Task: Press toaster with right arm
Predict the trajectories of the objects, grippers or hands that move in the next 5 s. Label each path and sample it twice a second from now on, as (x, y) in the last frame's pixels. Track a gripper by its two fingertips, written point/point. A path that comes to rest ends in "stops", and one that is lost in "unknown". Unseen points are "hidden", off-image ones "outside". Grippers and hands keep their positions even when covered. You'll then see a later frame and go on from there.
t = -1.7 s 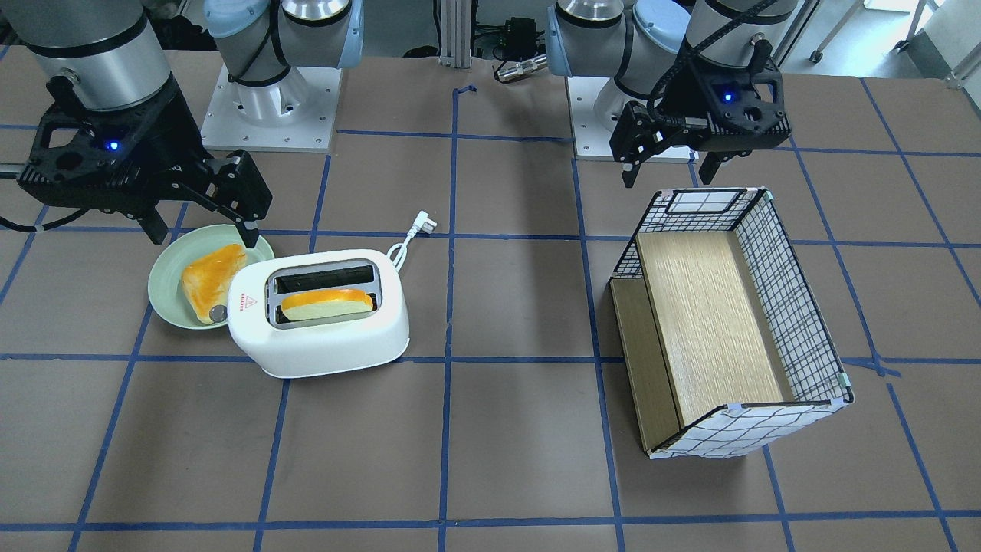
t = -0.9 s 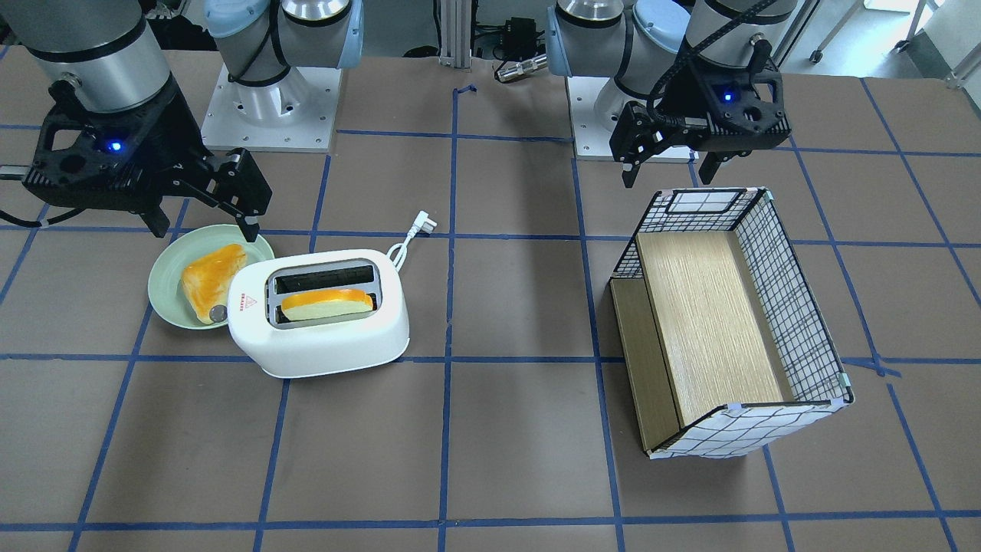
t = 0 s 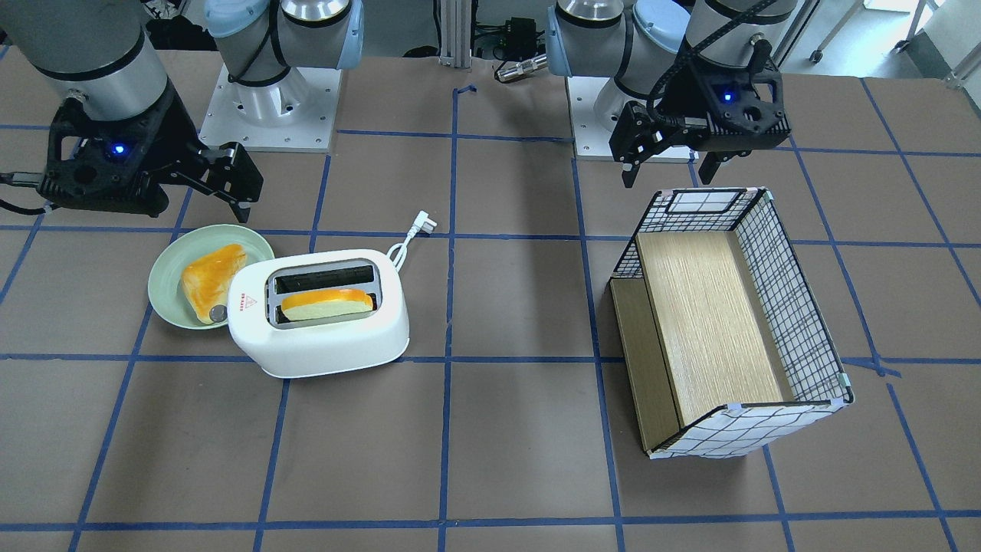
robot's right gripper: (227, 216)/(144, 214) (166, 228)/(85, 236) (171, 276)/(97, 290) (179, 302)/(121, 323) (193, 306)/(166, 317) (192, 309)/(192, 309) (214, 308)/(214, 308) (211, 304)/(211, 304) (210, 305)/(210, 305) (214, 313)/(214, 313) (219, 314)/(219, 314)

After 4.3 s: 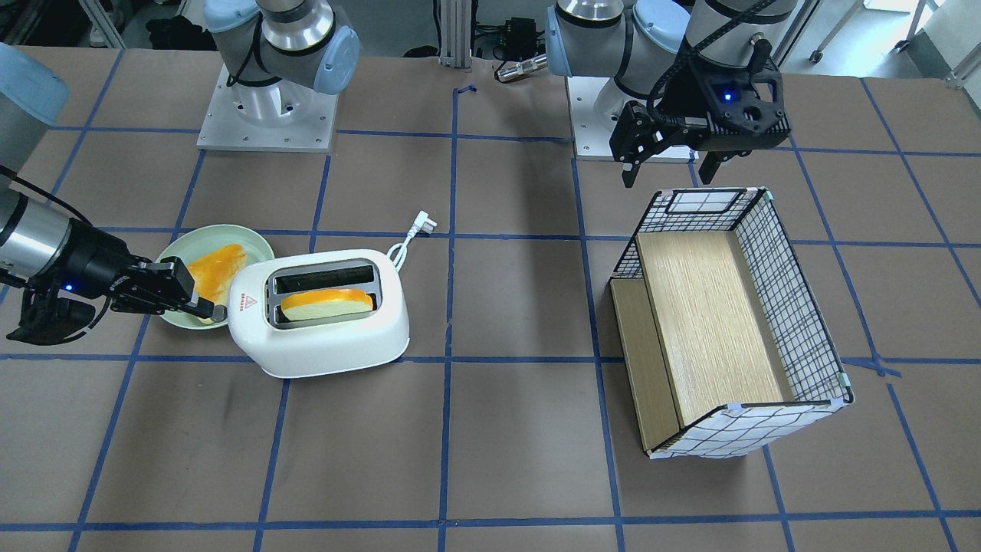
bread slice with orange crust: (326, 305) (326, 305) (325, 304) (322, 300) (318, 297) (312, 297) (304, 302) (305, 306) (309, 310) stops
robot's right gripper: (212, 311)/(212, 311) (216, 314)/(216, 314) (226, 311)/(225, 311) (229, 311)/(229, 311) (228, 313)/(228, 313) (226, 314)/(225, 314) (226, 314)/(225, 314) (221, 314)/(221, 314) (214, 300)/(213, 300) (182, 263)/(180, 264) (122, 223)/(80, 220)

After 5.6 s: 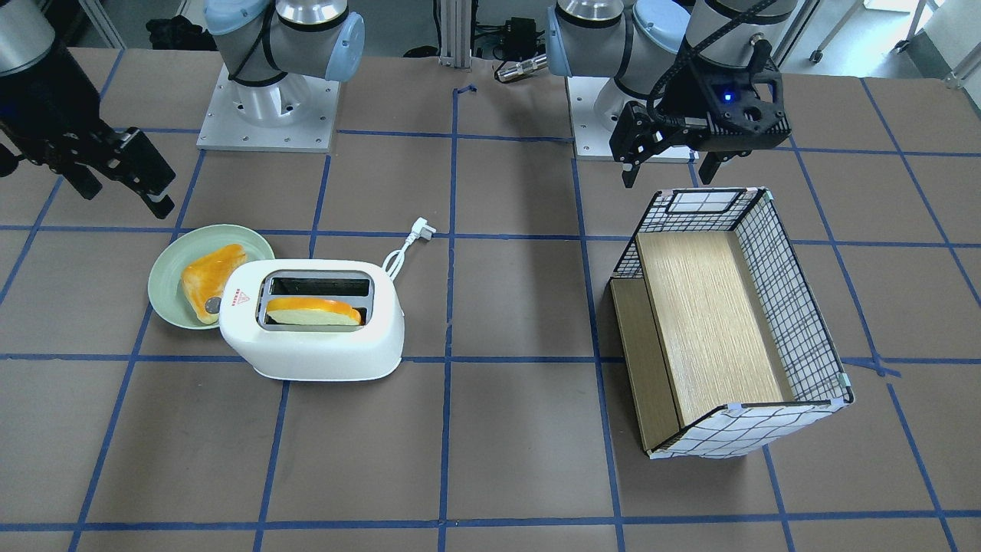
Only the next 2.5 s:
robot's right gripper: (166, 214)/(99, 196) (218, 221)/(149, 202) (240, 220)/(168, 202) (264, 224)/(187, 214) (266, 224)/(186, 220) (258, 226)/(178, 220)

